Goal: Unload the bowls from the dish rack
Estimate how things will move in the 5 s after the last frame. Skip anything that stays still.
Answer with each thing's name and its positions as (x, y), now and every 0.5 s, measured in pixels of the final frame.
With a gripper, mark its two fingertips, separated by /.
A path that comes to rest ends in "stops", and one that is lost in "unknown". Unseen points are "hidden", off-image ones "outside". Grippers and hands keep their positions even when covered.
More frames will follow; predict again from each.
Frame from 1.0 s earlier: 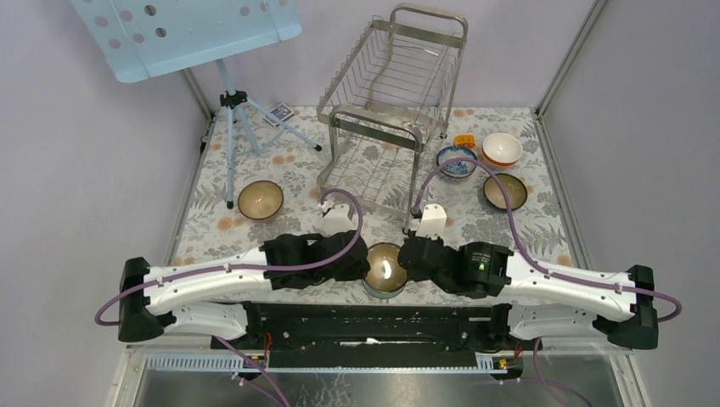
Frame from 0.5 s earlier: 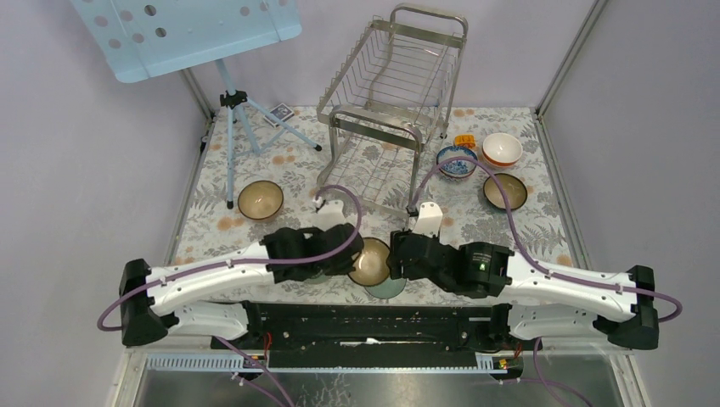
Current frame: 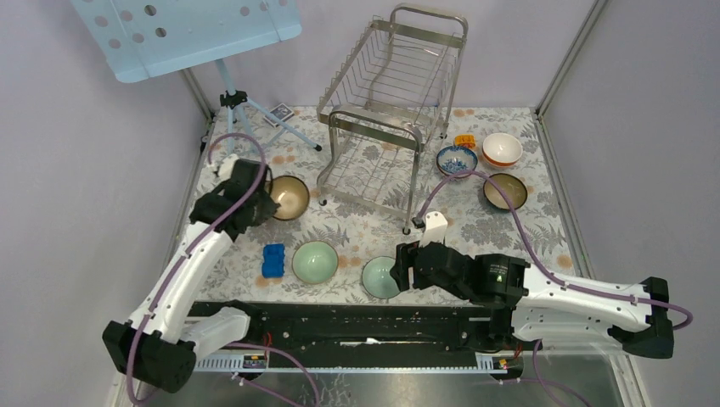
brown bowl with tan interior: (287, 197) (262, 183) (260, 186) (261, 191) (262, 196) stops
robot's left gripper: (271, 210)/(272, 209) (249, 201)/(249, 201) (249, 201)/(249, 200) (249, 203)/(249, 203) (250, 211)/(250, 210) (246, 212)/(257, 199) (240, 211)/(252, 198) (240, 209)/(251, 197) (259, 187)/(291, 174) (272, 196)/(308, 194) (280, 210)/(315, 209)
robot's right gripper: (391, 271)/(415, 262) (397, 276)/(419, 266) (402, 271)/(424, 262) (404, 270)/(425, 262) (405, 270)/(426, 262) (405, 269)/(427, 262) (406, 271)/(427, 263) (406, 271)/(428, 263) (418, 256)/(442, 246) (431, 232)/(467, 225) (421, 213)/(454, 210)

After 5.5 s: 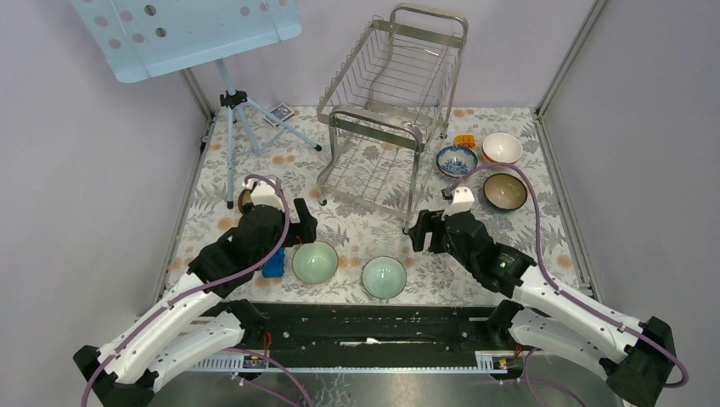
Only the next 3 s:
pale green bowl: (384, 277) (384, 277) (383, 277) (379, 276) (374, 273) stops
robot's left gripper: (282, 222)/(315, 220) (291, 231)/(323, 228) (294, 232)/(325, 229) (294, 233)/(326, 230) (294, 233)/(325, 229) (293, 235)/(324, 231) (283, 223)/(316, 217)
robot's right gripper: (410, 231)/(436, 227) (401, 267)/(416, 267) (395, 276)/(405, 277) (395, 274)/(399, 274) (389, 268)/(391, 268) (376, 260)/(398, 262) (426, 217)/(458, 213)

